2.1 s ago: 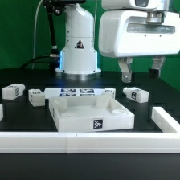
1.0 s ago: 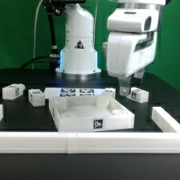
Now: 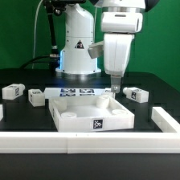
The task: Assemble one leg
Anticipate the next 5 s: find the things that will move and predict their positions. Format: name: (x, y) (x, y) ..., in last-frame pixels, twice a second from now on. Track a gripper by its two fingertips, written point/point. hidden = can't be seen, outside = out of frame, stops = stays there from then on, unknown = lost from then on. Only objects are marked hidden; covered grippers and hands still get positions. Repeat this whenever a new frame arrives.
white square tabletop: (90, 113) (90, 113) (90, 113) (90, 113) (90, 113) (90, 113) (90, 114) (90, 114) (94, 115) (114, 119) (126, 122)
gripper: (116, 91)/(118, 85) (107, 91)/(108, 85) (103, 93)/(100, 88) (99, 95)/(92, 89) (94, 97)/(87, 90) (89, 106)/(83, 98) (87, 105)/(84, 102) (86, 104)/(85, 103) (89, 104)/(89, 103) (109, 108)/(109, 107) (122, 112)/(121, 111)

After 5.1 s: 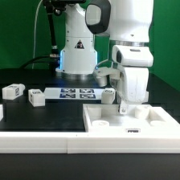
gripper: (122, 112)/(122, 112) (123, 114)/(121, 111) (125, 116)/(119, 108) (129, 104)/(123, 98) (133, 91)/(128, 86) (125, 93)/(131, 89) (134, 91)/(151, 88) (140, 91)/(158, 88) (146, 91)/(163, 88) (141, 91)/(158, 88) (139, 92)/(155, 89)

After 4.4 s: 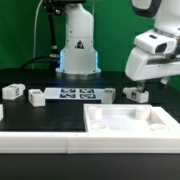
white table leg: (137, 95) (137, 95) (137, 95) (136, 95) (136, 95) (135, 87) (135, 67) (138, 67) (136, 68) (139, 68) (142, 68)
gripper: (144, 91)/(160, 88) (140, 93)/(156, 90) (136, 96)/(152, 93) (131, 98)/(147, 95) (136, 97)/(143, 96) (136, 93)/(143, 92) (135, 62)/(144, 62) (139, 67)/(147, 67) (133, 68)/(143, 68) (135, 64)/(146, 64) (139, 63)/(150, 62)

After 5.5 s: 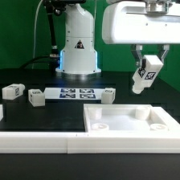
white table leg: (147, 73) (149, 78) (155, 80) (161, 83) (161, 92) (161, 101) (163, 108) (162, 109) (161, 110) stops
gripper: (143, 67)/(155, 67) (143, 69)/(156, 69) (153, 72)/(166, 71) (155, 74)/(168, 74) (155, 82)/(169, 82) (155, 92)/(168, 91) (157, 98)/(170, 97) (157, 102)/(169, 101) (148, 103)/(176, 102) (145, 98)/(174, 97) (147, 95)/(175, 93)

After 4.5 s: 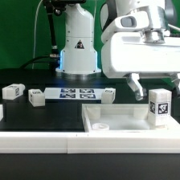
gripper: (145, 98)/(174, 97) (147, 95)/(175, 93) (144, 98)/(172, 94) (148, 99)/(170, 96) (153, 98)/(166, 97) (155, 97)/(171, 98) (156, 97)/(171, 99) (156, 96)/(171, 99) (148, 96)/outside (148, 100)/outside (152, 101)/outside

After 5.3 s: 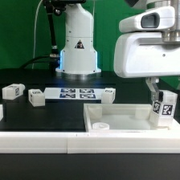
gripper: (159, 100)/(176, 99) (159, 100)/(173, 99) (155, 100)/(171, 101) (153, 100)/(168, 102) (152, 100)/(162, 103) (150, 99)/(172, 105) (148, 101)/outside (147, 103)/outside (147, 104)/outside (156, 103)/(171, 103) (155, 103)/(171, 103)

